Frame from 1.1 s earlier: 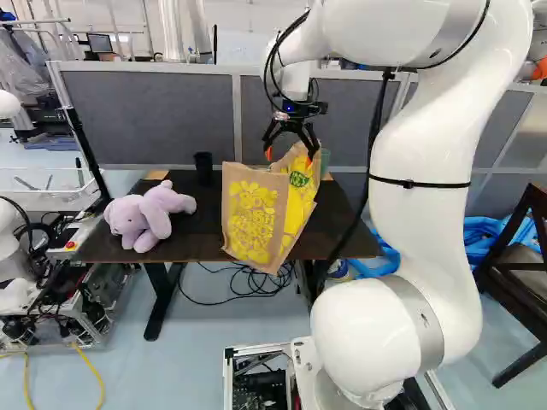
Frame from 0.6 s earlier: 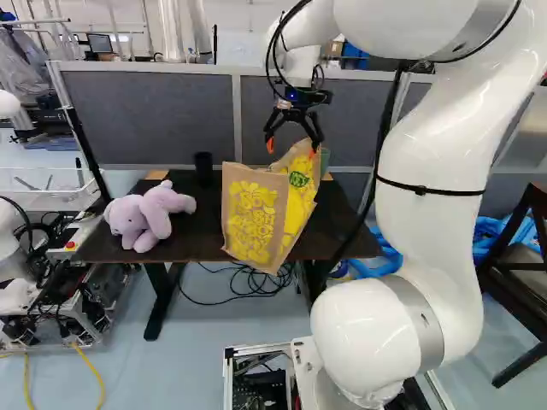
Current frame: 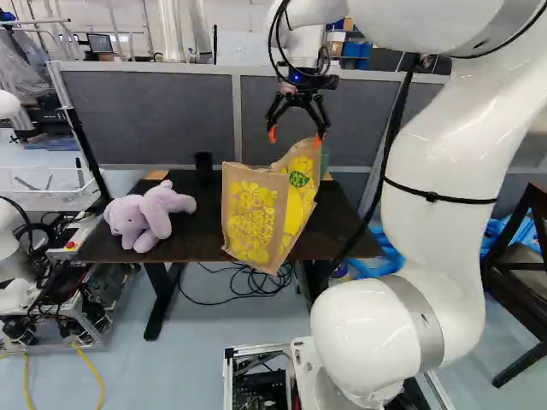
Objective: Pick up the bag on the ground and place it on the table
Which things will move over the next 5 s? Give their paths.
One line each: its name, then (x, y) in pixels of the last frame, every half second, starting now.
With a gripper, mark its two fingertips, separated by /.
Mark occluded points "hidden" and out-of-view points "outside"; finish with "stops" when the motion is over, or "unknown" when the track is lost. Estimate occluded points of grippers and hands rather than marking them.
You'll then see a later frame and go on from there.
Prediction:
robot's right gripper: (275, 143)/(315, 151) (276, 142)/(315, 149) (276, 142)/(315, 149) (276, 142)/(315, 149) (276, 142)/(315, 149) (276, 142)/(315, 149) (276, 142)/(315, 149) (276, 142)/(315, 150) (275, 144)/(314, 152) (275, 148)/(313, 157) (274, 153)/(311, 163)

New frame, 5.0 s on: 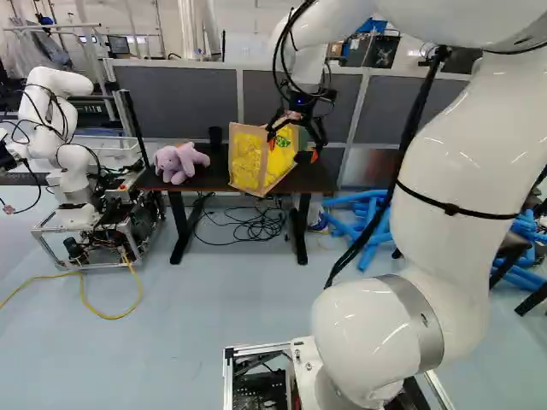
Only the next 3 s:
robot's right gripper: (274, 153)/(311, 163) (274, 158)/(309, 170) (274, 165)/(309, 175) (276, 170)/(310, 178) (278, 175)/(312, 180) (280, 179)/(315, 181) (281, 181)/(318, 182)

